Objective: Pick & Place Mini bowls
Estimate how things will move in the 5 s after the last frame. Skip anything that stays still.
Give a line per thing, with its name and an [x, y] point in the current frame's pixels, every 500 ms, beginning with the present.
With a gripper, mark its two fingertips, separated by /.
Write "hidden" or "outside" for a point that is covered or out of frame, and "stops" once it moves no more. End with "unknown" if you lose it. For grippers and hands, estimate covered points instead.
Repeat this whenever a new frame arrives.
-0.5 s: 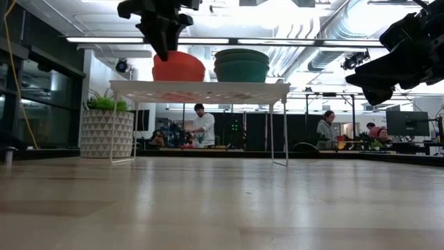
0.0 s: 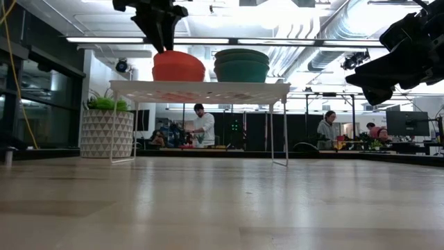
left gripper: [162, 53]/[170, 51] [172, 47]/[178, 45] [183, 41]/[187, 38] [185, 40]/[187, 37] [176, 48]/[178, 46] [176, 53]/[178, 50] [176, 52]/[178, 49] [179, 22]/[182, 18] [152, 28]/[155, 24] [126, 34]/[129, 31] [105, 38]/[108, 36]

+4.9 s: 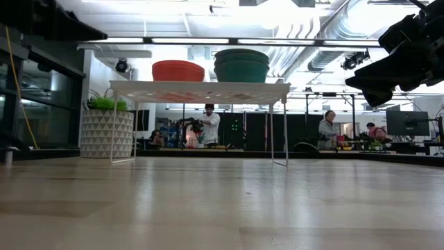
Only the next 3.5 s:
left gripper: [105, 39]/[108, 36] [106, 37]/[109, 34] [108, 35]/[110, 31] [109, 33]/[111, 29] [108, 47]/[110, 44] [106, 50]/[108, 46] [103, 49]/[106, 46] [101, 49]/[103, 45]

